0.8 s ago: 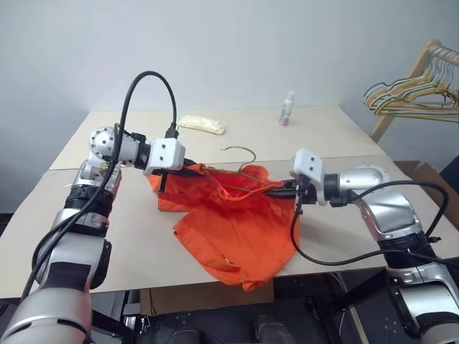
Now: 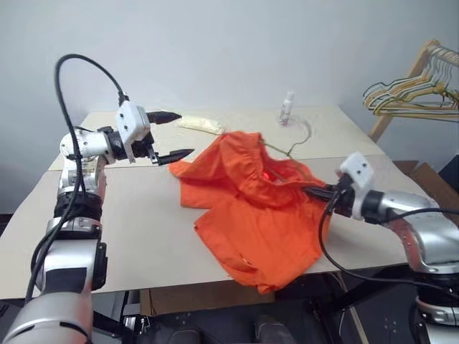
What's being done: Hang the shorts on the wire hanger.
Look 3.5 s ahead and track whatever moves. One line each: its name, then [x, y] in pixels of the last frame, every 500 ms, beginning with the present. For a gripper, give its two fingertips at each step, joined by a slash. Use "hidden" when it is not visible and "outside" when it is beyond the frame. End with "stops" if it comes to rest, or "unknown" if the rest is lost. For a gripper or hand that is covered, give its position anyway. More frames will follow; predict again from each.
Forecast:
orange shorts: [255, 208] [300, 193] [355, 188] [392, 191] [407, 192] stops
wire hanger: [277, 162] [344, 149] [419, 148] hidden hidden hidden hidden hidden
left gripper: [181, 116]/[194, 150] [205, 119]/[219, 153] [223, 118]/[240, 153] [234, 124]/[253, 156] [240, 129]/[258, 162] [241, 131]/[259, 165] [243, 131]/[261, 166] [242, 128]/[259, 163]
right gripper: [303, 186]/[301, 190] [353, 177]/[351, 181] [405, 171]/[404, 174] [433, 157]/[432, 161] outside outside outside outside

